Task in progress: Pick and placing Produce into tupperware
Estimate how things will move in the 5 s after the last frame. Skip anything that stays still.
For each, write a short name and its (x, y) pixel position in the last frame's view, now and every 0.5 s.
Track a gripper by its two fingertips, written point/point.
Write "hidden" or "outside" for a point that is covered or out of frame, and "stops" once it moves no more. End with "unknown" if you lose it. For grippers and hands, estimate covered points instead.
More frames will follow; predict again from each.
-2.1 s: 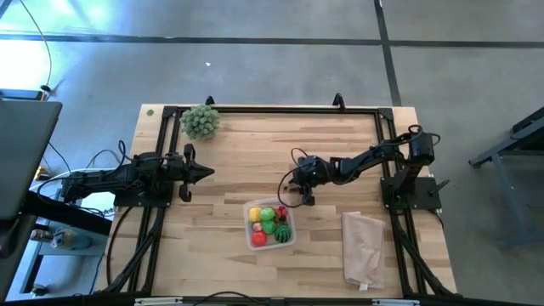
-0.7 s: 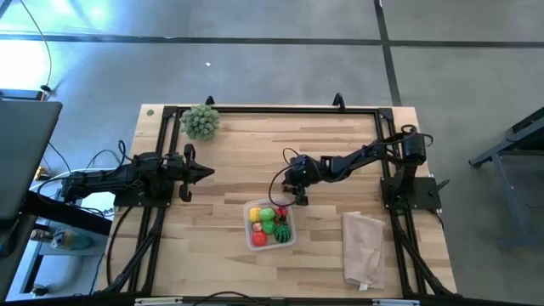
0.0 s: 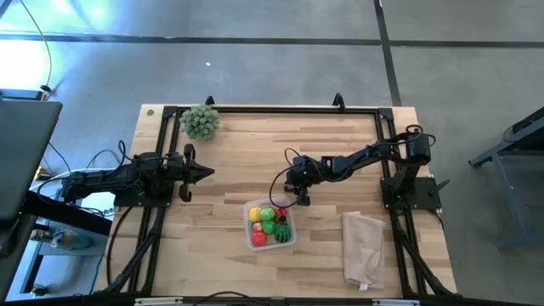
small red toy fruit: (286, 189) (286, 189) (286, 189) (286, 187) (284, 162) (292, 139) (287, 168) (281, 195) (277, 213) stops
robot's right gripper: (289, 191)/(288, 184) (288, 189)/(287, 186) (287, 188)/(286, 186) (284, 186)/(284, 183) (282, 163)/(282, 160) (291, 140)/(292, 137) (290, 156)/(290, 153) (280, 204)/(280, 201) (282, 221)/(282, 218) stops

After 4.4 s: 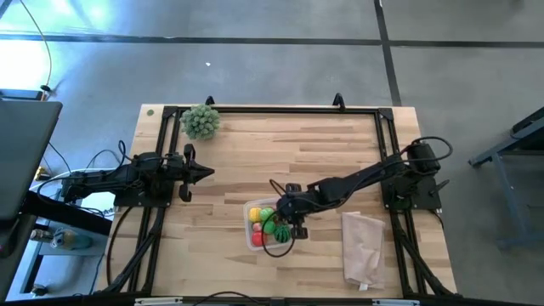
robot's right gripper: (282, 219)/(282, 216) (281, 220)/(280, 215) (281, 220)/(280, 214) (279, 209)/(279, 204) (303, 177)/(303, 176) (336, 155)/(336, 155) (345, 153)/(345, 153) (375, 134)/(375, 134) (411, 129)/(411, 129) (386, 140)/(386, 140) (360, 156)/(360, 156)

